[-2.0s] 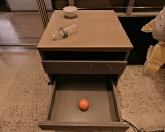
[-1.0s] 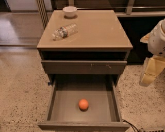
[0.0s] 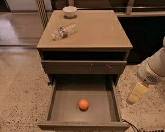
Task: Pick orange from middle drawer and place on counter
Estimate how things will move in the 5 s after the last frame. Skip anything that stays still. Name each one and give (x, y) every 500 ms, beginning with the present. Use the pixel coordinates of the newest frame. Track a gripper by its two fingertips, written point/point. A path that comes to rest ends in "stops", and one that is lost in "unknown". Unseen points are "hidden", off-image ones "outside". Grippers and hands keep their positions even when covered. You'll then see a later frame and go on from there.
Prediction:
robot gripper with yellow fingers: (129, 103)/(134, 67) (128, 104)/(133, 69) (125, 106)/(129, 72) (112, 110)/(117, 79) (103, 112)/(111, 83) (97, 113)/(108, 85) (96, 112)/(108, 85) (93, 113)/(105, 86) (89, 115)/(100, 90) (84, 118)/(94, 94) (82, 117)/(92, 97)

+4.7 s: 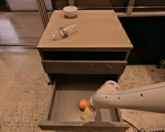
robot gripper with yellow fingers: (82, 118)/(92, 95) (81, 117)/(92, 97) (83, 114)/(94, 99) (84, 115)/(94, 100) (81, 114)/(91, 100) (77, 112)/(86, 99) (73, 112)/(84, 101) (70, 113)/(83, 102) (69, 112)/(82, 101) (68, 109)/(81, 99) (67, 107)/(80, 97)

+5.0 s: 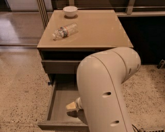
orange: hidden hidden hidden hidden hidden hidden hidden (78, 100) (77, 95) (81, 88) (98, 77)
robot gripper with yellow fingers: (67, 107)/(80, 97) (69, 107)/(82, 97) (71, 107)/(84, 97) (74, 108)/(85, 98) (76, 107)/(84, 99) (79, 106)/(83, 101) (77, 105)/(81, 99) (73, 103)/(77, 97) (72, 98)/(76, 92) (77, 91)/(79, 85) (93, 79)/(96, 74)

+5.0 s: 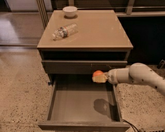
orange: (98, 77) (104, 70) (105, 62) (102, 51) (102, 39) (103, 30) (100, 27) (94, 26) (87, 31) (82, 35) (81, 37)
robot gripper with yellow fingers: (93, 79)/(96, 74) (98, 73)/(102, 67) (99, 64)/(102, 59) (97, 52)/(100, 48) (97, 39)/(99, 36) (98, 30)/(100, 27) (94, 28)/(97, 25) (88, 28)/(91, 24) (82, 33)/(84, 28) (77, 39)/(80, 33) (76, 41)/(78, 35)

